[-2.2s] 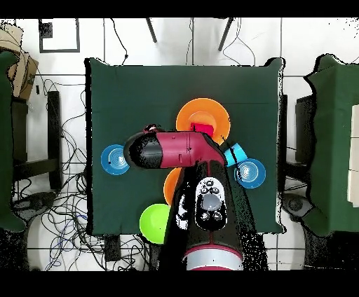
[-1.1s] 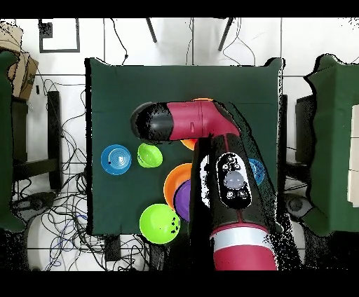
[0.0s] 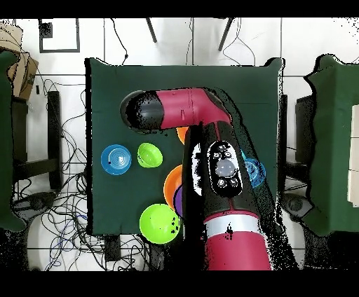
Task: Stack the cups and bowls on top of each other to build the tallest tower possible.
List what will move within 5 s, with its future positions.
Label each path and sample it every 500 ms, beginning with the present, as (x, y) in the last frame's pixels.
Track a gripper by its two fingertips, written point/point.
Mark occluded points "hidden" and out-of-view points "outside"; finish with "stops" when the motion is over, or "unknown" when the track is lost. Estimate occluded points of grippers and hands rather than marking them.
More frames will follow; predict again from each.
gripper: (155, 107)/(167, 112) (158, 107)/(168, 112) (165, 106)/(176, 111) (173, 99)/(183, 105) (184, 95)/(195, 102) (194, 95)/(205, 102) (179, 95)/(190, 99) (173, 92)/(184, 95) (179, 92)/(191, 94) (182, 87)/(194, 90) (182, 88)/(194, 90)

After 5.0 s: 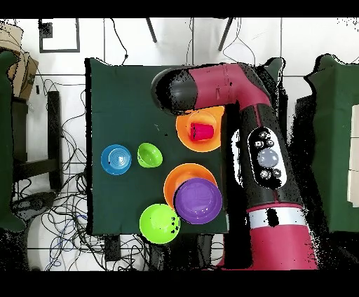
gripper: (182, 88)/(194, 90) (185, 89)/(197, 91) (189, 91)/(201, 93) (190, 97)/(201, 99) (191, 98)/(202, 100) (188, 105)/(199, 106) (184, 114)/(195, 115) (184, 115)/(195, 116) (187, 118)/(198, 119) (196, 126)/(206, 127) (197, 127)/(208, 128)

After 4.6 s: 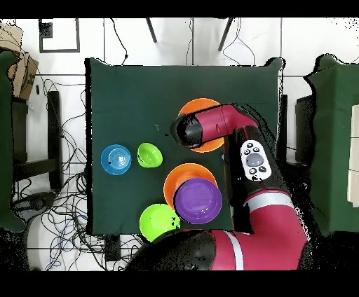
gripper: (196, 126)/(207, 126) (197, 126)/(207, 127) (198, 126)/(208, 127) (197, 129)/(207, 129) (192, 137)/(202, 137) (182, 144)/(192, 143) (190, 147)/(200, 146) (196, 150)/(205, 149) (198, 146)/(207, 145) (201, 143)/(211, 143) (203, 136)/(213, 137)

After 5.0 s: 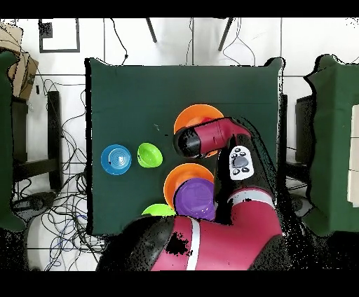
red cup: (204, 128) hidden hidden hidden hidden (192, 128) (190, 118) (181, 111) (172, 108) (165, 107) (176, 122)
gripper: (203, 137)/(213, 137) (202, 128)/(212, 129) (204, 126)/(209, 127) (205, 127)/(205, 127) (202, 130)/(202, 130) (204, 131)/(204, 131) (206, 121)/(206, 121) (195, 114)/(195, 114) (186, 111)/(186, 111) (182, 111)/(182, 111) (188, 126)/(188, 126)

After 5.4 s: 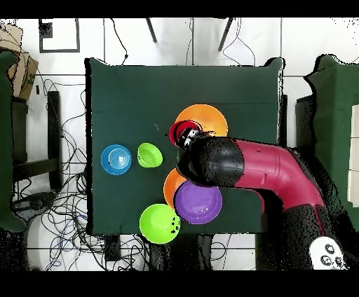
red cup: (184, 134) (187, 148) (181, 154) (178, 152) (176, 152) (180, 159) (187, 164) (188, 167) (189, 167) (192, 168) (192, 168)
gripper: (198, 138)/(198, 138) (201, 153)/(201, 153) (195, 159)/(195, 159) (193, 156)/(193, 156) (192, 156)/(192, 156) (196, 162)/(196, 162) (202, 169)/(202, 169) (202, 171)/(202, 171) (202, 171)/(202, 171) (206, 172)/(206, 172) (208, 171)/(208, 171)

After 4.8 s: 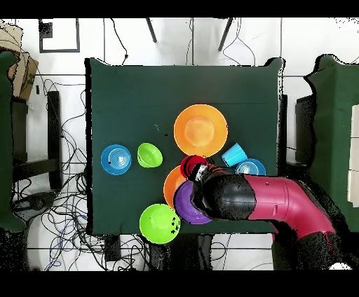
red cup: (194, 168) (191, 168) (188, 169) (188, 170) (192, 170) (197, 176) (198, 183) (196, 186) (196, 188) stops
gripper: (207, 172)/(207, 172) (206, 171)/(206, 171) (200, 172)/(200, 172) (200, 173)/(200, 173) (206, 173)/(206, 173) (210, 177)/(210, 177) (209, 188)/(209, 188) (207, 189)/(207, 189) stops

